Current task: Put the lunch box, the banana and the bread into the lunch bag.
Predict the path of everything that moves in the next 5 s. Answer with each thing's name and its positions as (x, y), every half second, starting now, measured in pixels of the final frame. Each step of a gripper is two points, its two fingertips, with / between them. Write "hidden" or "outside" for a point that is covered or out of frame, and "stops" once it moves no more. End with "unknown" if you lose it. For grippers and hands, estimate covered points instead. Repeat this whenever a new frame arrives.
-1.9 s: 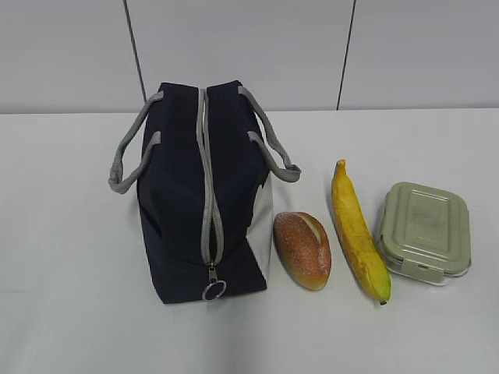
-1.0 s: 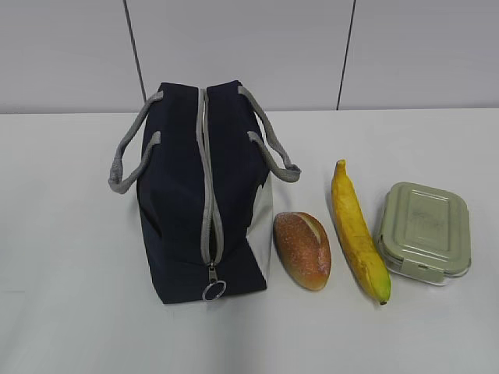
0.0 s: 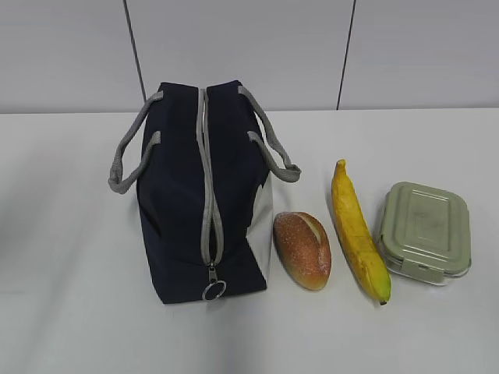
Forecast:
robot's left gripper: outside (41, 118)/(65, 108) (133, 103)/(159, 93) (156, 128)/(182, 119) (152, 136)/(178, 128) (165, 133)/(165, 132) stops
robot's right gripper: outside outside outside outside outside outside outside outside outside outside (488, 278)/outside

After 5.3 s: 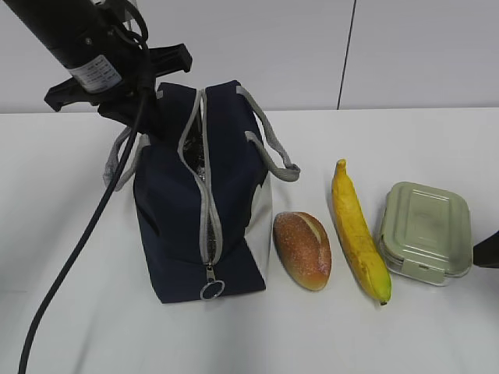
green-lidded lunch box: (425, 232) (425, 232) (425, 232) (425, 232) (425, 232) (421, 231) (414, 211) (408, 181) (402, 150) (355, 108) (280, 58)
robot's right gripper: (478, 256)/outside (459, 242)/(485, 259) (462, 237)/(486, 254) (456, 221)/(488, 247) (442, 221)/(469, 248) (432, 217)/(453, 243) (428, 226)/(443, 248) (425, 217)/(436, 236) (429, 165)/(437, 186) (361, 79)/(369, 102) (305, 52)/(315, 76)

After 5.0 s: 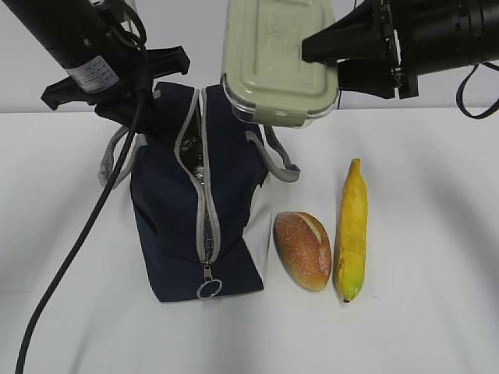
navy lunch bag with grey handles: (200, 192) (202, 192) (203, 193) (205, 194) (204, 193) (204, 193) (204, 192) (207, 194) (213, 195) stops
green-lidded lunch box: (280, 58) (273, 68) (251, 81) (229, 100) (225, 88) (226, 66) (225, 62) (222, 106) (245, 136) (227, 168) (219, 180)
robot's left gripper: (159, 134)/(159, 133) (169, 132)/(169, 132) (169, 132)/(169, 132) (170, 130)/(170, 130) stops
robot's right gripper: (305, 52)/(315, 76) (307, 56)/(319, 82) (272, 83)/(288, 107) (242, 111)/(259, 133) (242, 75)/(261, 95) (244, 55)/(264, 76) (243, 48)/(263, 70) (238, 93)/(260, 111) (258, 123)/(282, 135) (227, 160)/(253, 170) (216, 170)/(240, 181)

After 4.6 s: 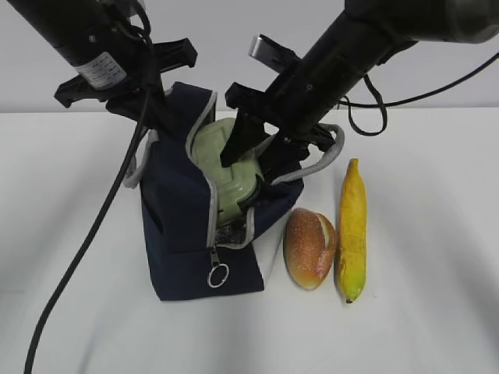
green-lidded lunch box: (225, 171) (218, 181) (215, 189) (218, 194) (221, 200) (221, 203) (220, 204) stops
robot's right gripper: (226, 162)/(251, 172) (213, 170)/(237, 182) (213, 187)/(236, 198) (214, 191)/(243, 203) (201, 155)/(235, 169) (214, 123)/(248, 132) (265, 89)/(302, 90) (340, 104)/(373, 100) (380, 209)/(414, 203) (354, 206)/(387, 207) (340, 189)/(381, 193)

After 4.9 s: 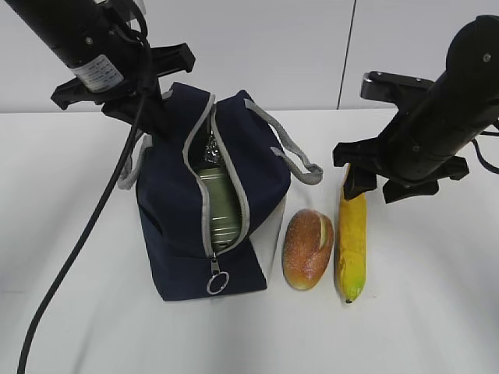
yellow banana: (352, 231) (352, 231) (352, 231) (352, 231) (352, 231) (355, 225) (363, 178) (320, 102) (248, 91) (216, 128) (214, 151)
robot's right gripper: (346, 193)/(380, 195) (336, 217)/(380, 222) (348, 213)/(391, 220) (336, 209)/(377, 216) (336, 229)/(368, 234) (339, 232)/(361, 235) (363, 175)/(385, 172) (295, 99)/(316, 106) (223, 82)/(242, 95) (205, 121)/(225, 132) (219, 143)/(238, 152)

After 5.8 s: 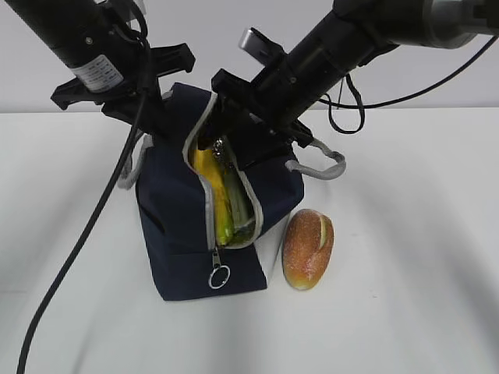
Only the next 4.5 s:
brown bread roll: (307, 249) (307, 249) (307, 249) (307, 249) (307, 249) (307, 249) (307, 249) (329, 236) (355, 221) (375, 195)
robot's right gripper: (203, 145)/(236, 162) (217, 135)/(251, 154) (273, 82)/(314, 92) (320, 149)/(365, 156) (334, 208)/(380, 221) (305, 232)/(350, 246) (293, 238)/(336, 251) (292, 240)/(322, 251) (319, 232)/(347, 238) (351, 165)/(377, 175)

